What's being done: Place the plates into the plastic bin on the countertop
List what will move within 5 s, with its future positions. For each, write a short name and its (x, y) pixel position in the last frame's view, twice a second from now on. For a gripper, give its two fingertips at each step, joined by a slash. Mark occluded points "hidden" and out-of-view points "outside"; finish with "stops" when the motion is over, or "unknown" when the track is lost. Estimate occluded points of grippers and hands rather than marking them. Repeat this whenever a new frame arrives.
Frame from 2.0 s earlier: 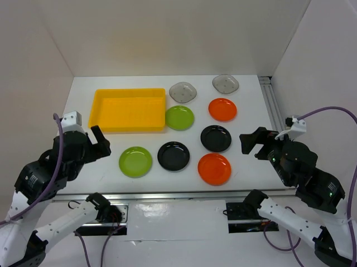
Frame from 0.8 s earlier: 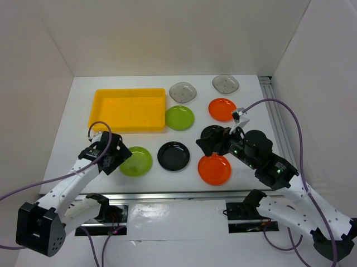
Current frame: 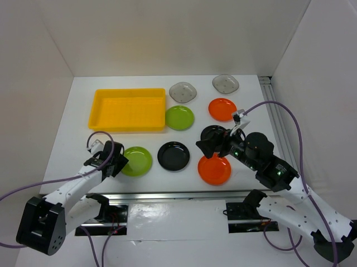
green plate: (136, 162) (136, 162) (134, 152) (135, 154) (138, 111) (134, 102) (133, 109) (133, 112) stops
robot's left gripper: (117, 169)/(125, 160) (116, 170)/(121, 163) (120, 162)/(121, 161) (121, 160)/(121, 160) (120, 119)/(121, 118) (121, 107)/(122, 107) (121, 114)/(121, 114) (110, 107)/(123, 95) (138, 149)/(152, 143) (155, 155)/(166, 151) (161, 155)/(161, 154)
robot's right gripper: (196, 141)/(212, 135) (198, 140)/(214, 135) (200, 140)/(216, 135) (200, 139)/(216, 135) (200, 136)/(216, 132) (198, 136)/(215, 133) (198, 137)/(215, 133) (197, 138)/(214, 134) (201, 138)/(220, 134) (206, 138)/(224, 134) (208, 139)/(226, 135)

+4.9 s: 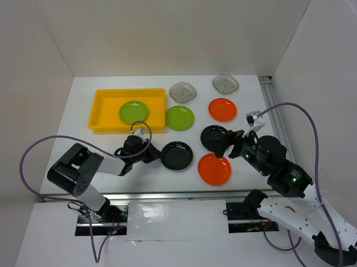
black plate: (177, 156) (158, 113) (143, 109) (133, 110) (133, 111) (133, 111) (133, 111) (133, 111) (133, 111) (133, 111) hidden
orange plate: (214, 169) (214, 169) (214, 169) (214, 169) (214, 169) (214, 169) (214, 169) (213, 170) (185, 126) (131, 102) (133, 108)
robot's left gripper: (162, 154)/(162, 154) (144, 118)/(144, 118) (123, 109)/(123, 109) (118, 112)/(119, 110) (114, 109)/(126, 97) (170, 160)/(185, 159) (197, 158)/(207, 159) (200, 162)/(200, 162) (166, 120)/(166, 119) (117, 105)/(117, 105) (116, 110)/(124, 102)
robot's right gripper: (208, 139)/(226, 135) (208, 139)/(226, 134) (201, 142)/(218, 136) (197, 145)/(214, 140) (196, 144)/(212, 138) (207, 136)/(224, 131) (216, 140)/(233, 136) (216, 141)/(234, 136) (216, 140)/(233, 136) (209, 142)/(226, 137) (206, 142)/(222, 137)

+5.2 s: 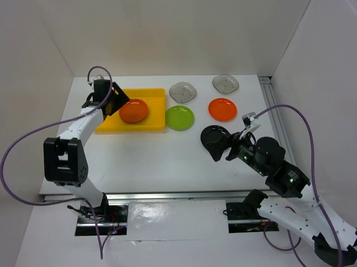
black plate: (216, 139) (216, 139) (216, 139) (213, 135) (203, 122) (158, 97) (132, 104) (130, 108) (133, 110) stops
green plate: (180, 118) (180, 118) (180, 118) (180, 118) (180, 118) (180, 118) (180, 118) (179, 118) (181, 117) (178, 110) (153, 105)
robot's left gripper: (117, 108)/(129, 98) (179, 148)/(194, 146) (196, 146)/(209, 145) (200, 136)/(207, 134) (196, 133)/(196, 133) (124, 92)/(124, 92) (120, 106)/(120, 106) (112, 116)/(119, 108) (107, 106)/(119, 93) (99, 110)/(114, 97) (104, 133)/(119, 123)
robot's right gripper: (203, 143)/(220, 137) (213, 134)/(230, 131) (223, 134)/(241, 132) (225, 134)/(242, 131) (225, 132)/(243, 131) (200, 124)/(215, 127) (191, 126)/(204, 129) (188, 116)/(198, 119) (191, 119)/(191, 119) (200, 110)/(200, 110) (161, 99)/(161, 99)

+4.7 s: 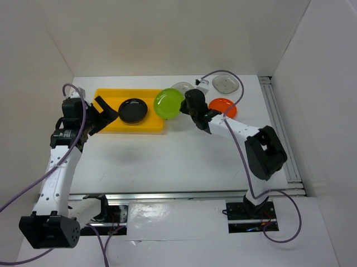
green plate: (169, 103) (142, 106) (133, 110) stops
orange plate: (223, 110) (223, 110) (223, 110) (223, 110) (223, 110) (223, 110) (224, 110) (223, 110) (177, 97) (135, 101) (130, 110)
robot's left gripper: (102, 124)/(117, 113) (107, 136)/(122, 127) (109, 136)/(125, 128) (142, 143)/(155, 139) (185, 124)/(198, 122) (206, 117)/(218, 114) (208, 113)/(216, 110) (209, 113)/(209, 113) (183, 86)/(183, 86) (120, 116)/(120, 116) (117, 111)/(117, 111)
robot's right gripper: (183, 103)/(183, 103) (155, 103)/(155, 103) (134, 104)/(151, 104) (215, 96)/(232, 106) (236, 111)/(249, 123) (242, 104)/(256, 115) (241, 110)/(256, 120) (243, 111)/(257, 121) (243, 111)/(257, 121) (231, 117)/(245, 126) (214, 122)/(227, 129)

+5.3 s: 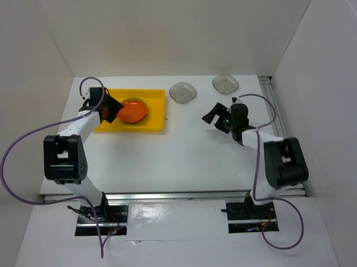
clear grey plate: (183, 92) (183, 92) (182, 92) (190, 102) (187, 109) (182, 116) (165, 102) (128, 101) (132, 109) stops
clear grey plate: (225, 84) (225, 84) (225, 84) (225, 84) (225, 84) (225, 84) (225, 84) (225, 84) (225, 84) (225, 84) (210, 95)
robot's left gripper: (115, 116)/(122, 106) (119, 106)/(131, 93) (114, 114)/(129, 103) (124, 127)/(141, 119) (151, 122)/(166, 118) (164, 121)/(171, 119) (149, 104)/(149, 104) (118, 108)/(118, 108) (116, 118)/(128, 105) (113, 112)/(126, 99) (136, 117)/(152, 109)
robot's right gripper: (203, 117)/(215, 124) (190, 95)/(200, 101) (192, 94)/(195, 97) (206, 103)/(206, 103) (203, 113)/(203, 113) (197, 115)/(197, 115) (208, 103)/(222, 109) (236, 105)/(247, 116) (234, 87)/(245, 97) (236, 86)/(238, 88) (226, 100)/(226, 100)

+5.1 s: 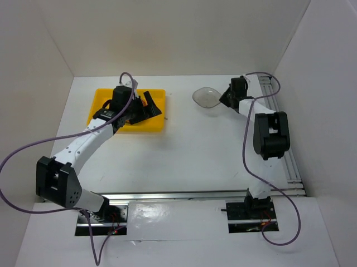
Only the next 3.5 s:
clear grey plate: (207, 97) (192, 107) (172, 112) (136, 103) (127, 106) (132, 108) stops
robot's left gripper: (144, 117)/(160, 111) (157, 113)/(172, 110) (163, 114)/(163, 114) (112, 113)/(112, 113) (117, 111)/(117, 111) (117, 113)/(123, 105) (113, 108)/(123, 96) (116, 122)/(133, 114)
robot's right gripper: (221, 99)/(221, 99) (197, 108)/(197, 108) (187, 108)/(200, 112) (192, 131)/(207, 134) (191, 135)/(206, 137) (190, 136)/(205, 137) (190, 137)/(205, 138) (200, 119)/(220, 118)

